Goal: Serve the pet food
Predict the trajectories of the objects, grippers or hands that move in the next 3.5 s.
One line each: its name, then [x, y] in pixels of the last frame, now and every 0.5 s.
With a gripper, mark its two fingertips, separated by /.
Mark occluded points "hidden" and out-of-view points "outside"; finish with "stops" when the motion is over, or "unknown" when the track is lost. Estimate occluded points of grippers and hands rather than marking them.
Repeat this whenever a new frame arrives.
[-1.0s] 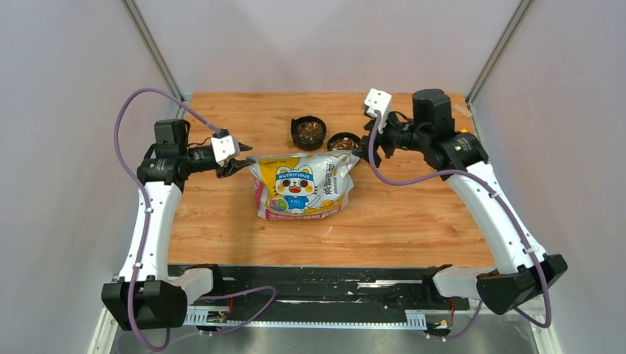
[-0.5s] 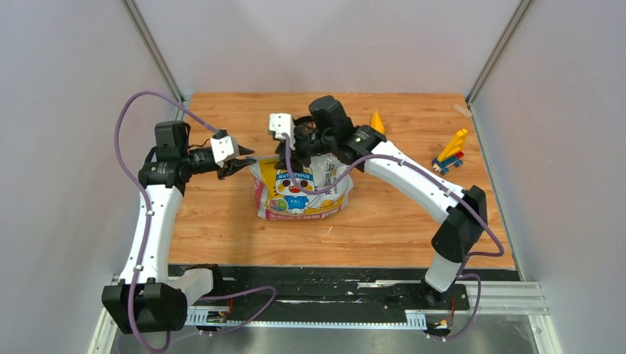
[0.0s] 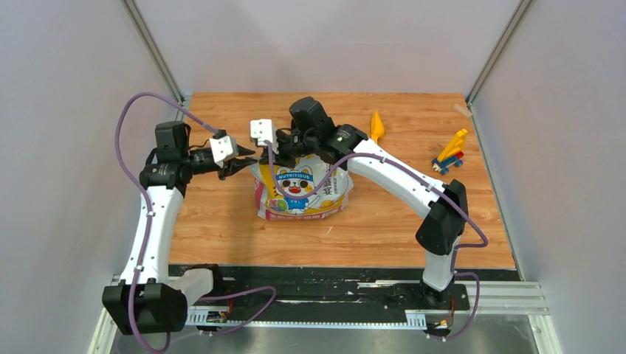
robot's left gripper: [255, 154]/[257, 160] [256, 160]/[256, 160] [256, 164]/[256, 164] [257, 166]/[257, 166] [255, 165]/[255, 165] [240, 142]/[252, 171] [191, 135]/[223, 144] [183, 177]/[209, 163]
robot's right gripper: [261, 163]/[260, 161] [265, 161]/[265, 160] [305, 161]/[305, 160] [334, 161]/[334, 160] [377, 155]/[377, 154] [393, 148]/[408, 135] [433, 116]/[458, 120] [442, 121]/[467, 134]

